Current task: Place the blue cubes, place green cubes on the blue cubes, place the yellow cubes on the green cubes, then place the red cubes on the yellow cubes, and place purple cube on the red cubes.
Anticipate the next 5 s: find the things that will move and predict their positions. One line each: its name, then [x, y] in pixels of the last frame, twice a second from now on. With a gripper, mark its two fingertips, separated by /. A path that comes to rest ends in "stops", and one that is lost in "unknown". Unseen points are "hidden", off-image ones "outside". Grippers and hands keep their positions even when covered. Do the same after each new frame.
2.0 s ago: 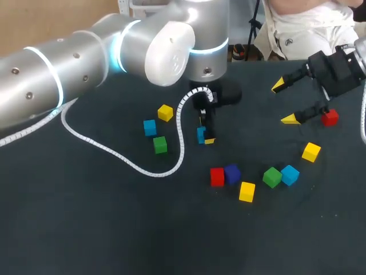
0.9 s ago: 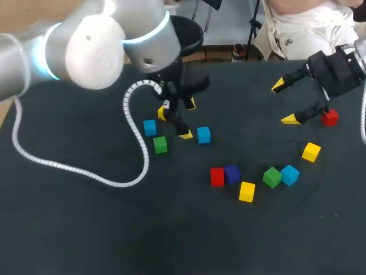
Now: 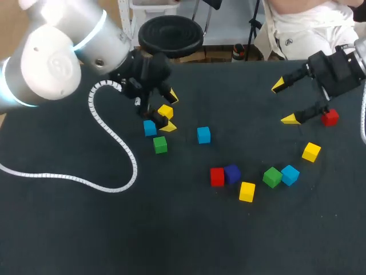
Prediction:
blue cube: [290, 175] [290, 175] [290, 175] [290, 175] [290, 175] [290, 175] [289, 173] [285, 166] [281, 160] [265, 143] [265, 143]
robot's left gripper: [174, 102]/[172, 128] [163, 102]/[162, 127] [160, 104]/[159, 128] stops
robot's right gripper: [283, 120]/[274, 91] [283, 120]/[274, 91] [283, 120]/[274, 91] [300, 137]/[279, 110] [301, 173]/[276, 146] [308, 184]/[286, 154] [302, 181]/[279, 153] [293, 176]/[281, 162] [288, 162]/[281, 152] [271, 145]/[268, 136] [270, 146]/[267, 136]

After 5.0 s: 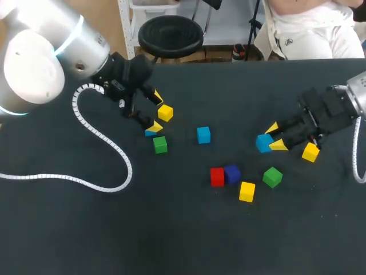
blue cube: [265, 143] [249, 140] [238, 137] [236, 137] [232, 136] [229, 135] [225, 135] [221, 136] [221, 135] stops
robot's right gripper: [270, 146]/[267, 136] [253, 143]/[252, 134] [241, 140]/[239, 131] [241, 139]/[239, 130] [238, 138]/[236, 129] [237, 147]/[236, 138] [232, 141]/[232, 133] [224, 140]/[224, 131] stops

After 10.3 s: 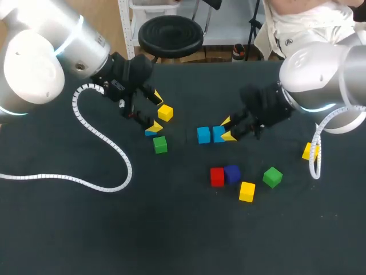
robot's left gripper: [160, 104]/[159, 128] [160, 104]/[159, 128] [160, 104]/[159, 128] [160, 104]/[159, 128] [160, 104]/[159, 128] [160, 104]/[159, 128] [159, 104]/[158, 129] [148, 107]/[148, 131] [142, 113]/[146, 134] [145, 114]/[148, 136] [147, 118]/[147, 129]
robot's right gripper: [224, 137]/[223, 129] [224, 137]/[223, 129] [225, 142]/[225, 119] [241, 138]/[243, 113] [251, 141]/[251, 114] [261, 135]/[254, 109] [262, 133]/[253, 107] stops

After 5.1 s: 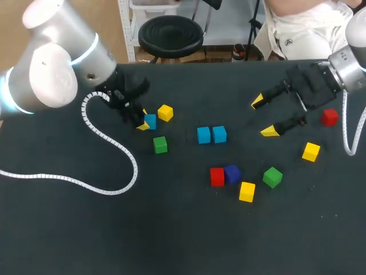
blue cube: [150, 122] [153, 116] [165, 125] [169, 129] [171, 130] [173, 136] [177, 139] [184, 141] [189, 142] stops
robot's left gripper: [145, 119]/[146, 127] [147, 112]/[147, 120] [160, 123]/[161, 133] [166, 125]/[166, 135] [166, 125]/[166, 135] [164, 138]/[165, 146] [172, 138]/[174, 146] [182, 143]/[184, 151] [182, 140]/[185, 148] stops

